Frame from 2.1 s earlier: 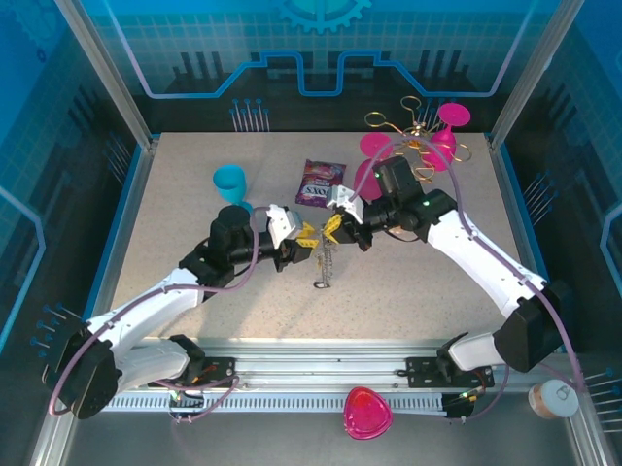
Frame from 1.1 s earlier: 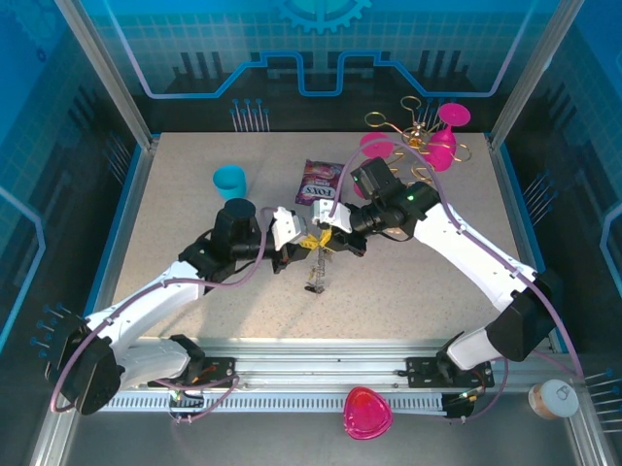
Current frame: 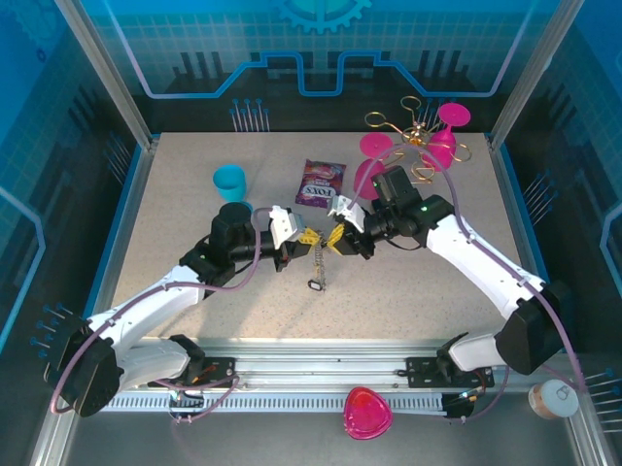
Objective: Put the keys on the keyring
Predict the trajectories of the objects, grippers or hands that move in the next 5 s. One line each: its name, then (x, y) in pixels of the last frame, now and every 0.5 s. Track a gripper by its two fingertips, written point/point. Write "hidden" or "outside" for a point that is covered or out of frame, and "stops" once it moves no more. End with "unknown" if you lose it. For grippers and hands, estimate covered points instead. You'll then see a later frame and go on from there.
robot's right gripper: (330, 246)/(330, 243) (327, 248)/(328, 243) (326, 237)/(327, 230) (325, 243)/(325, 236) (323, 238)/(323, 237) (330, 240)/(330, 239) (325, 246)/(325, 245) (323, 246)/(323, 245) (332, 238)/(333, 228) (326, 238)/(326, 229) (324, 235)/(324, 231)

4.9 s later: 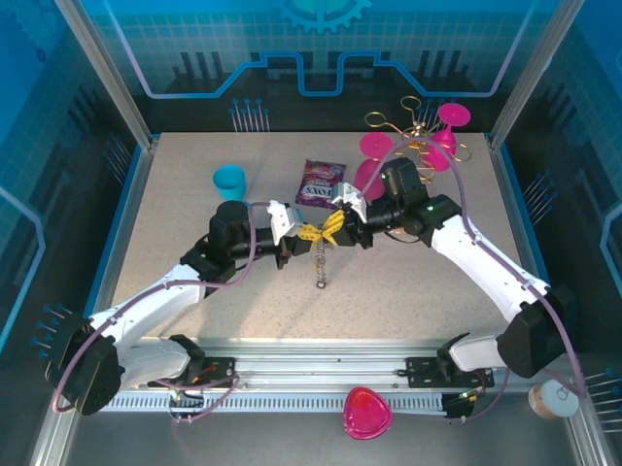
key with black tag: (321, 284) (320, 287) (327, 288) (323, 296) (323, 296) (322, 295) (323, 289) (324, 280) (294, 287) (347, 275) (326, 282)

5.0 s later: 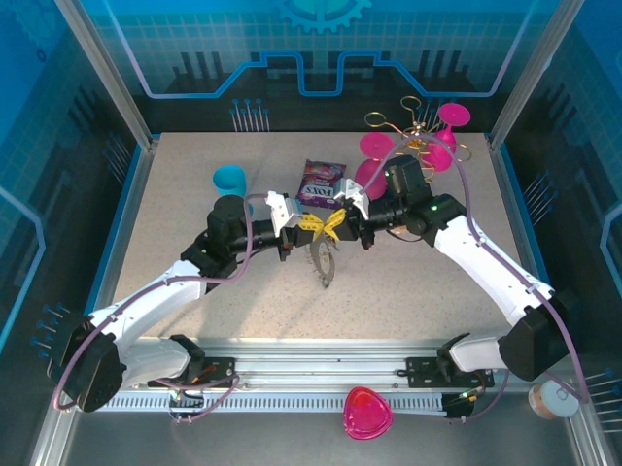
large metal keyring plate: (323, 255) (317, 259) (323, 261) (322, 261) (324, 261) (326, 255) (316, 259) (310, 261) (308, 266) (313, 266) (320, 261)
key with black tag: (326, 282) (303, 284) (321, 289) (313, 293) (318, 291) (328, 286) (304, 286) (287, 286) (284, 295) (297, 296) (316, 287)
key with yellow tag: (312, 258) (313, 263) (329, 269) (317, 266) (325, 269) (325, 265) (319, 264) (315, 264) (316, 266) (319, 267) (322, 266)
robot's left gripper: (324, 225)/(324, 226) (317, 227)/(321, 237) (320, 235)/(322, 242) (321, 243)/(321, 244) (324, 237)/(324, 237) stops
robot's right gripper: (326, 229)/(326, 229) (330, 236)/(330, 235) (327, 243)/(327, 242) (326, 242)/(326, 241) (334, 242)/(336, 229) (333, 243)/(334, 236) (330, 241)/(330, 240) (328, 240)/(328, 240) (326, 245)/(326, 244) (329, 246)/(329, 245) (334, 241)/(334, 240)

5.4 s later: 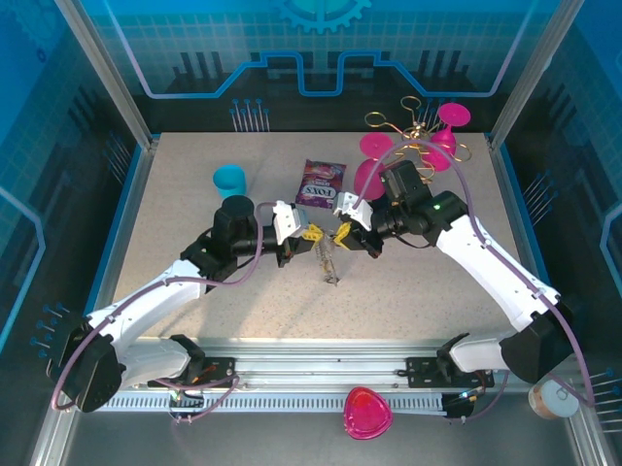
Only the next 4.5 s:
large metal keyring plate: (327, 256) (310, 264) (294, 273) (286, 284) (327, 290) stops
key with black tag: (331, 280) (321, 284) (304, 294) (266, 317) (281, 297) stops
key with black tag: (331, 237) (315, 246) (303, 254) (311, 258) hidden (373, 290) stops
key with yellow tag: (325, 266) (315, 273) (305, 281) (300, 294) (342, 295) stops
robot's left gripper: (322, 235)/(322, 236) (312, 225)/(321, 250) (223, 197)/(262, 207) (210, 206)/(250, 207) (210, 212)/(249, 214) (184, 226)/(223, 222) (186, 240)/(222, 236) (202, 229)/(237, 230) (200, 219)/(234, 218) (196, 217)/(229, 215)
robot's right gripper: (338, 240)/(338, 239) (339, 237)/(339, 237) (289, 252)/(289, 251) (318, 260)/(319, 259) (371, 285)/(372, 278) (400, 248)/(413, 235) (403, 236)/(420, 231) (402, 223)/(423, 218) stops

